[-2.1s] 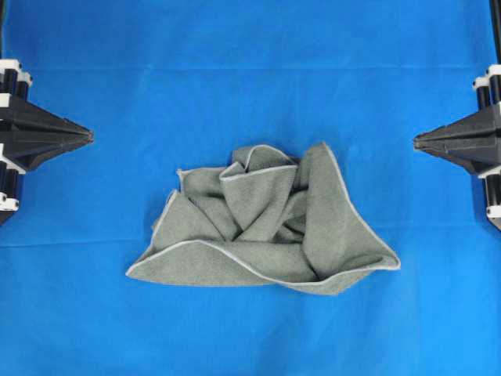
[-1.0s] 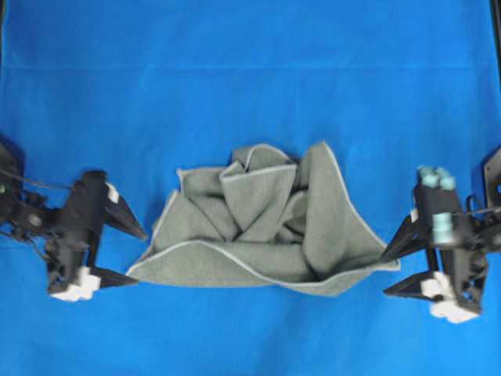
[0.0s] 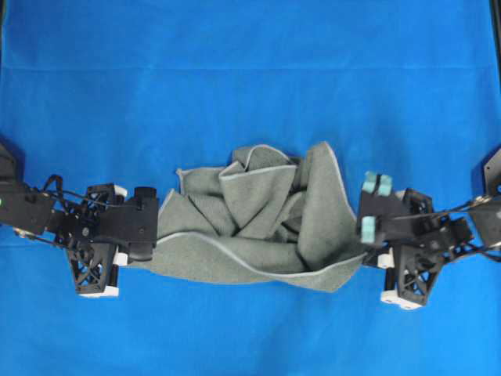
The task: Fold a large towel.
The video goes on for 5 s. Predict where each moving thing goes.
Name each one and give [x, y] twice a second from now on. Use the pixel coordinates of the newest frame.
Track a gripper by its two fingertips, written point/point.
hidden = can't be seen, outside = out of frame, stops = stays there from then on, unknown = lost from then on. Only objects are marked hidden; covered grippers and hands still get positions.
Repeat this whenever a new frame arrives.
large grey towel: [265, 224] [264, 152] [263, 81] [260, 36] [248, 127] [244, 219] [276, 172] [296, 155] [294, 164] [293, 173] [292, 179]
robot's left gripper: [141, 251]/[141, 258] [135, 215]/[133, 224] [109, 18]/[112, 28] outside [44, 119]/[42, 128] outside [58, 69]/[62, 75] [110, 19]/[115, 24] [132, 69]/[136, 74] [160, 193]/[162, 200] [158, 203]/[162, 220]
robot's right gripper: [363, 270]/[365, 255] [385, 240]/[383, 220] outside outside [465, 156]/[463, 134] outside/[498, 211] [484, 99]/[491, 79] [472, 8]/outside [445, 70]/[459, 59] [416, 193]/[423, 179] [409, 228]/[418, 209]

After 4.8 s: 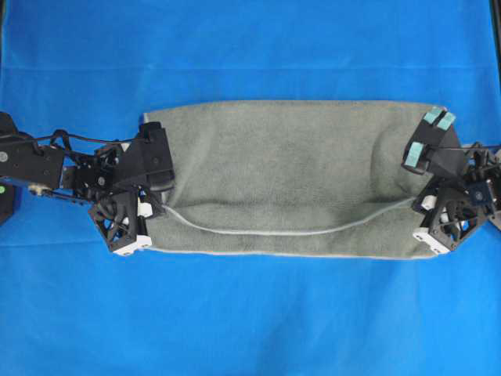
large grey towel: [292, 179] [293, 179] [294, 179] [294, 179] [293, 179] [290, 176] [281, 144] [281, 140] [280, 148] [334, 177] [384, 173]
robot's left gripper: [163, 208]/[165, 214] [143, 191]/[151, 234] [149, 122]/[160, 165] [154, 90]/[168, 127] [151, 119]/[154, 128] [137, 127]/[139, 134] [113, 120]/[115, 128] [151, 216]/[148, 226] [225, 319]/[220, 330] [328, 356]/[324, 367] [393, 354]/[390, 365]
robot's right gripper: [412, 213]/[419, 200] [412, 254]/[429, 212] [421, 163]/[450, 120] [413, 125]/[448, 94] [413, 129]/[425, 117] [412, 118]/[422, 107] [415, 112]/[424, 98] [410, 13]/[424, 2] outside outside outside

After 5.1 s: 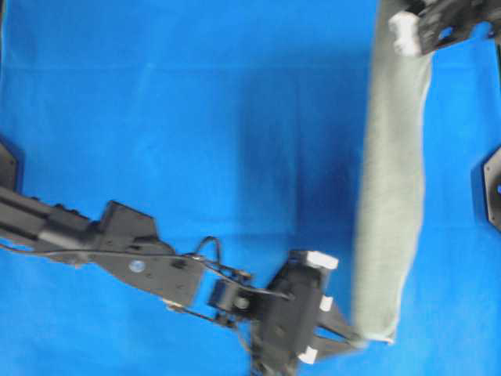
large grey towel: [392, 171] [294, 180] [291, 180] [287, 179] [280, 178] [272, 177] [272, 177] [272, 179] [272, 172] [269, 158] [268, 188]
robot's left gripper: [368, 344]/[365, 355] [227, 306]/[225, 315] [234, 294]/[232, 310] [223, 276]/[218, 331] [213, 192]/[211, 248] [194, 61]/[211, 107] [200, 25]/[224, 61] [218, 37]/[226, 50] [217, 28]/[221, 33] [195, 37]/[198, 43] [175, 204]/[174, 212]
robot's right gripper: outside [273, 11]/outside [247, 25]/[256, 7] [243, 41]/outside [318, 77]/[341, 31] [362, 84]/[391, 44] [338, 72]/[366, 41] [337, 60]/[353, 44] [337, 43]/[347, 32] [335, 38]/[345, 25] [346, 188]/[350, 171]

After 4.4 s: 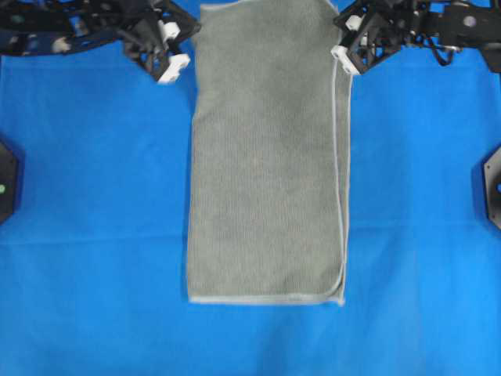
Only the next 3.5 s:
large grey towel: [269, 153] [268, 183] [267, 214] [268, 225] stops
robot's left gripper: [197, 22]/[200, 28] [176, 183]/[176, 191] [186, 261]/[185, 268] [190, 258]/[184, 287] [180, 277]/[167, 317] [135, 260]/[114, 305] [75, 174]/[59, 223] [59, 145]/[51, 191]
robot's right gripper: [335, 26]/[345, 14] [345, 168]/[350, 152] [342, 235]/[345, 218] [335, 264]/[339, 226] [342, 326]/[338, 273] [387, 275]/[384, 218] [418, 170]/[434, 116] [423, 161]/[440, 116]

